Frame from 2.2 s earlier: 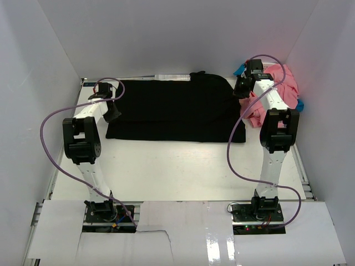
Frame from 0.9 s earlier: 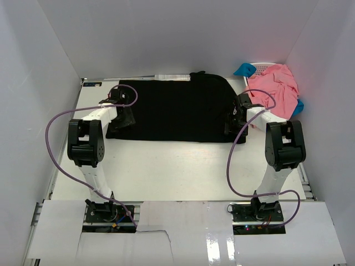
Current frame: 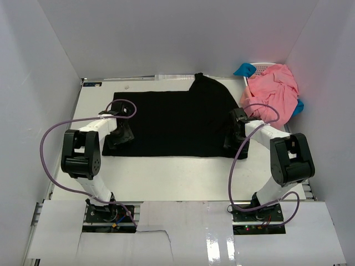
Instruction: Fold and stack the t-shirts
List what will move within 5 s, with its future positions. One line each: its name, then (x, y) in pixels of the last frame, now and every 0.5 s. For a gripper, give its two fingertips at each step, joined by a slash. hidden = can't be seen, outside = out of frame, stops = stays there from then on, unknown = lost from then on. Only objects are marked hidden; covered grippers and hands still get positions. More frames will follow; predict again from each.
black t-shirt: (178, 122) (185, 139) (186, 140) (186, 140) (186, 140) (186, 140) (186, 140) (184, 139) (183, 136) (182, 136) (179, 136)
robot's left gripper: (116, 149)/(128, 144) (111, 165)/(123, 158) (112, 142)/(124, 136) (126, 121)/(138, 115) (134, 125)/(146, 121) (133, 126)/(145, 122) (133, 130)/(144, 126) (133, 129)/(145, 126) (134, 130)/(146, 127) (129, 132)/(142, 129) (122, 133)/(134, 129)
robot's right gripper: (228, 151)/(239, 154) (235, 175)/(248, 179) (233, 143)/(247, 146) (212, 135)/(223, 135) (206, 141)/(216, 141) (210, 142)/(218, 141) (215, 142)/(217, 142) (214, 140)/(214, 140) (207, 135)/(208, 135) (208, 139)/(218, 139) (208, 139)/(218, 139)

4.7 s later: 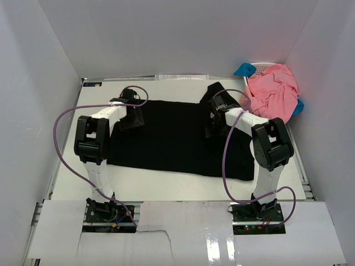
robot's left gripper: (128, 132)/(140, 129) (121, 133)/(133, 129) (121, 133)/(133, 129) (121, 133)/(133, 129) (121, 133)/(133, 129) (121, 133)/(133, 129) (121, 133)/(133, 129) (122, 133)/(134, 129) (122, 133)/(134, 129) (122, 133)/(135, 129) (172, 128)/(184, 126)
robot's right gripper: (208, 140)/(219, 139) (205, 136)/(215, 136) (199, 130)/(207, 129) (205, 134)/(212, 134) (207, 136)/(210, 136) (208, 137)/(209, 136) (207, 135)/(207, 135) (197, 127)/(197, 127) (190, 127)/(200, 127) (210, 119)/(220, 119) (226, 128)/(235, 131)

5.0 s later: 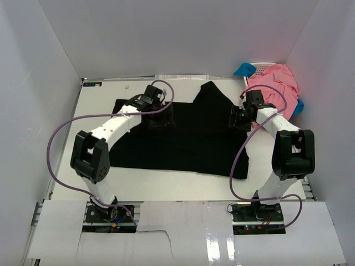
black t-shirt: (177, 136) (177, 136) (177, 136) (177, 136) (177, 136) (177, 136) (177, 136) (177, 136) (177, 137) (176, 142) (174, 151)
robot's left gripper: (162, 128)/(175, 126) (203, 149)/(214, 149) (212, 165)/(222, 166) (212, 165)/(223, 166) (214, 167)/(224, 167) (213, 165)/(224, 167) (147, 87)/(159, 82) (128, 107)/(141, 104) (123, 113)/(136, 111) (119, 116)/(132, 113) (111, 135)/(124, 132)
robot's right gripper: (225, 129)/(235, 131) (222, 130)/(231, 133) (220, 129)/(227, 132) (221, 129)/(223, 129) (225, 119)/(226, 119) (226, 114)/(233, 117) (225, 79)/(234, 81) (211, 104)/(221, 104) (217, 113)/(228, 113) (219, 125)/(229, 125) (218, 135)/(228, 135)

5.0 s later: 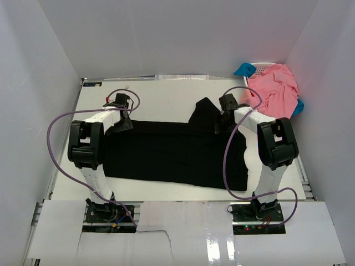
black t-shirt: (174, 151) (172, 152) (172, 152) (172, 152) (172, 152) (172, 152) (172, 151) (177, 146) stops
robot's left gripper: (111, 136)/(124, 132) (108, 143)/(121, 139) (112, 117)/(126, 113) (120, 112)/(134, 109) (119, 113)/(133, 110) (119, 115)/(133, 112) (118, 117)/(132, 114) (116, 118)/(131, 115) (108, 115)/(121, 112) (110, 107)/(122, 102) (111, 109)/(122, 104)
robot's right gripper: (218, 135)/(229, 135) (211, 107)/(222, 107) (199, 101)/(206, 100) (196, 95)/(204, 92) (196, 97)/(202, 95) (194, 98)/(197, 97) (198, 97)/(198, 97) (224, 91)/(224, 91) (217, 91)/(217, 91) stops

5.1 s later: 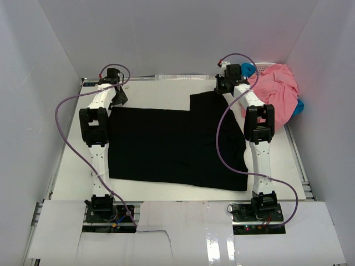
robot's left gripper: (111, 109)/(121, 104) (108, 110)/(116, 106) (108, 110)/(117, 106) (109, 110)/(119, 106) (113, 110)/(116, 108) (114, 104)/(114, 104) (114, 104)/(114, 104) (112, 105)/(112, 105) (110, 103)/(110, 103) (110, 110)/(110, 110) (110, 110)/(110, 110)
robot's right gripper: (216, 90)/(216, 90) (216, 92)/(216, 92) (216, 92)/(216, 92) (217, 92)/(217, 92) (217, 92)/(217, 92) (217, 85)/(217, 85) (217, 72)/(217, 72) (219, 75)/(219, 75) (223, 84)/(223, 84) (225, 94)/(225, 94) (228, 107)/(228, 107)

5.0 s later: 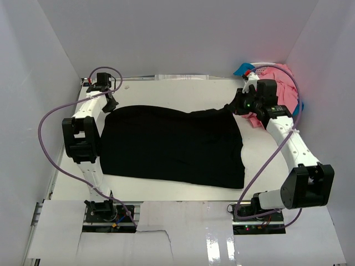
black t-shirt: (172, 146) (171, 148) (171, 152) (171, 154) (171, 156) (170, 159) stops
robot's left gripper: (110, 110)/(110, 110) (110, 114)/(110, 114) (109, 116)/(109, 116) (110, 126)/(110, 126) (109, 132)/(109, 132) (105, 132)/(105, 132) (105, 139)/(108, 137) (94, 135)/(103, 127) (112, 118)/(118, 114) (132, 118)/(138, 115) (136, 127)/(141, 125)
robot's right gripper: (228, 107)/(228, 107) (232, 114)/(232, 114) (236, 122)/(236, 122) (234, 142)/(234, 142) (231, 164)/(231, 164) (233, 174)/(233, 174) (233, 177)/(235, 178) (234, 151)/(246, 155) (231, 144)/(239, 147) (221, 141)/(229, 143) (220, 143)/(226, 145)

